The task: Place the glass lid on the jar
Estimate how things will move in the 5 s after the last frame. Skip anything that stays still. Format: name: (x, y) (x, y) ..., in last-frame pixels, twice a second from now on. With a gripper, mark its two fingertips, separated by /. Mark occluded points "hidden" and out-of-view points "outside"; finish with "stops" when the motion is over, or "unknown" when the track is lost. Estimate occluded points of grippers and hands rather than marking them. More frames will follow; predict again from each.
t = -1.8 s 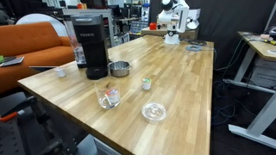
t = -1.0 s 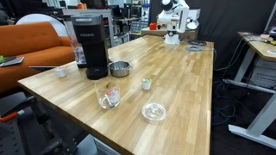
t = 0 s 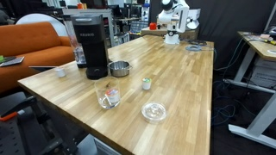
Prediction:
gripper: (141, 3)/outside (149, 20)/(122, 14) (155, 70)/(132, 57) (155, 75)/(134, 61) (155, 77)/(133, 62) (151, 97)/(133, 81) (152, 111)/(134, 94) (152, 110)/(134, 93) (161, 117)/(144, 101) (165, 118)/(148, 103) (165, 119)/(148, 104)

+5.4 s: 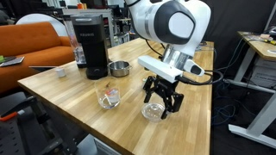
glass lid: (154, 112) (154, 112) (154, 112) (156, 112) (155, 104) (153, 90) (139, 86) (123, 81) (112, 80) (108, 81) (106, 81)
gripper: (163, 118)/(146, 104) (159, 115)/(148, 107) (156, 112)/(150, 108) (156, 113)/(150, 108) (165, 105)/(158, 101) (156, 90)/(150, 87) (139, 85)/(133, 81) (125, 81)/(119, 78) (112, 79)/(106, 76) (109, 80)/(104, 77) (108, 80)/(102, 77)

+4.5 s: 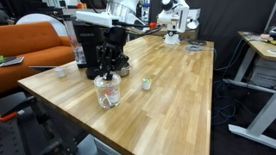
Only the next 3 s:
gripper: (109, 80)/(103, 77) (108, 80)/(102, 77) (105, 82)/(99, 79) (110, 82)/(96, 75) (118, 75)/(100, 68) (112, 67)/(95, 59) (97, 61)/(81, 49)

